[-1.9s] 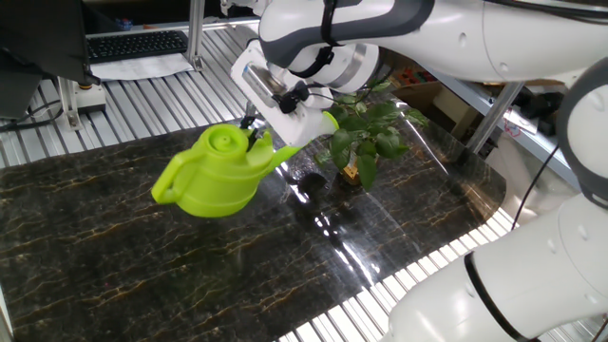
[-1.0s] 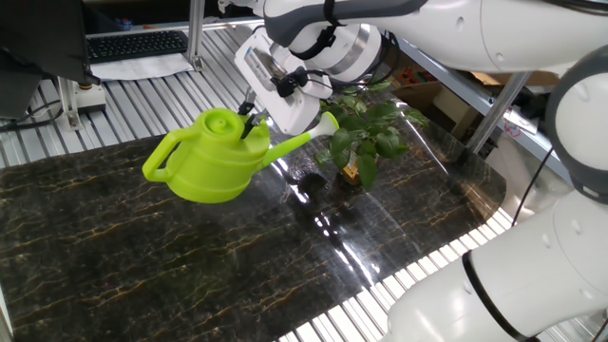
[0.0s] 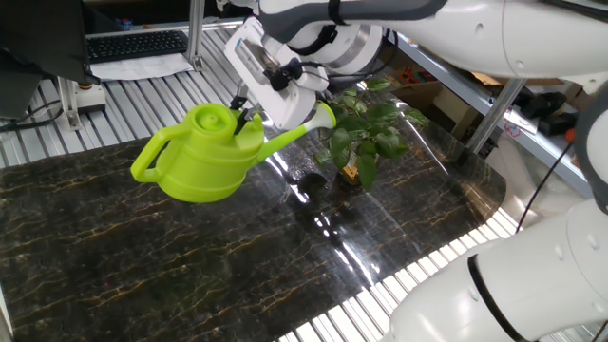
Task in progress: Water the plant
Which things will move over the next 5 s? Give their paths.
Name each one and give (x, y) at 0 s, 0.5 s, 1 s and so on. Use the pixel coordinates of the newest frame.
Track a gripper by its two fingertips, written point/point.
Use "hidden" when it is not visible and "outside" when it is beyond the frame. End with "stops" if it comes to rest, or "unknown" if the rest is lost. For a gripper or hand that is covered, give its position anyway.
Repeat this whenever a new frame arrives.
green watering can: (211, 155) (211, 151) (214, 134) (219, 128) (222, 129) (219, 127) (222, 102) (225, 94) (231, 96) (239, 78) (246, 59)
gripper: (232, 131)/(228, 125) (232, 127)/(227, 121) (236, 112)/(231, 105) (241, 101)/(235, 95) (244, 102)/(237, 96) (241, 94)/(235, 88) (246, 70)/(239, 64) (249, 63)/(242, 57) (251, 62)/(244, 57) (262, 36)/(255, 31) (270, 22)/(262, 17)

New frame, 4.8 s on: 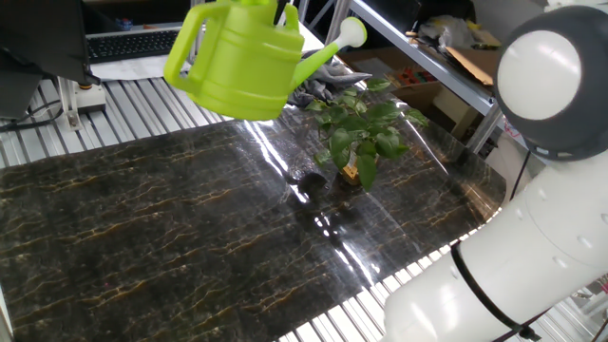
green watering can: (248, 59) (244, 60) (246, 55) (253, 50) (261, 46) (256, 45) (254, 45) (257, 46) (261, 47) (268, 48) (275, 46)
gripper: (270, 24)/(262, 20) (267, 23)/(259, 19) (271, 19)/(263, 15) (284, 15)/(277, 11) (287, 15)/(280, 10) (282, 17)/(276, 12) (282, 12)/(275, 7) (283, 13)/(277, 8) (289, 17)/(282, 12) (296, 20)/(289, 15) (301, 15)/(294, 10)

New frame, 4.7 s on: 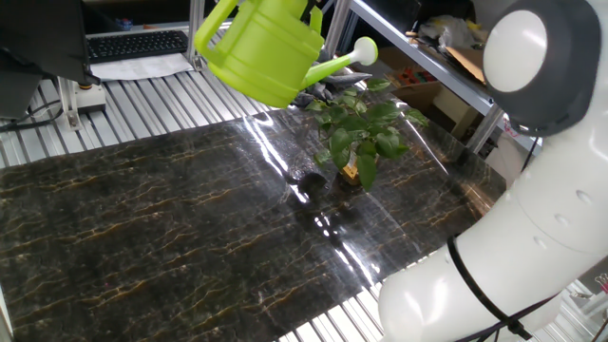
green watering can: (271, 48) (278, 44) (285, 40) (290, 38) (287, 40) (282, 39) (289, 38) (298, 37) (301, 41) (283, 50) (281, 49)
gripper: (297, 19)/(290, 14) (301, 15)/(294, 10) (305, 12)/(298, 8) (316, 3)/outside (314, 7)/(307, 3) (312, 6)/(306, 3) (313, 6)/(307, 3) (321, 4)/(314, 1) (324, 7)/(317, 4) (310, 19)/(303, 15) (307, 20)/(301, 15)

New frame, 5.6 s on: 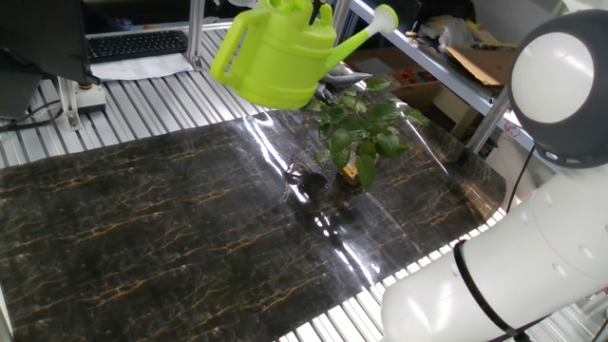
green watering can: (284, 53) (278, 65) (273, 77) (272, 88) (272, 99) (271, 114) (270, 127) (264, 141) (256, 152) (250, 158) (250, 161)
gripper: (305, 24)/(299, 19) (298, 34)/(290, 29) (291, 45)/(283, 41) (286, 60)/(277, 56) (284, 68)/(275, 65) (282, 80)/(272, 78) (278, 94)/(269, 94) (273, 110)/(264, 111) (267, 121)/(259, 122) (261, 132)/(253, 134) (245, 128)/(238, 130)

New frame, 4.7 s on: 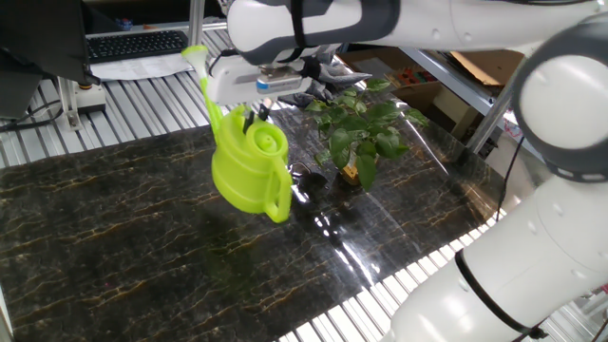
green watering can: (249, 159) (251, 163) (252, 167) (254, 172) (251, 171) (249, 168) (249, 170) (249, 171) (249, 173) stops
gripper: (258, 132)/(250, 134) (245, 129)/(237, 130) (257, 141)/(250, 143) (262, 148)/(254, 150) (262, 151)/(255, 153) (257, 147)/(250, 148) stops

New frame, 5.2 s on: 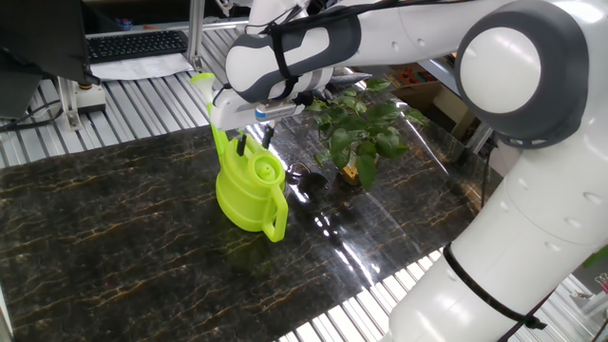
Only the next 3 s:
gripper: (256, 151)/(249, 153) (256, 151)/(249, 153) (268, 145)/(236, 154) (268, 129)/(236, 138) (271, 117)/(238, 126) stops

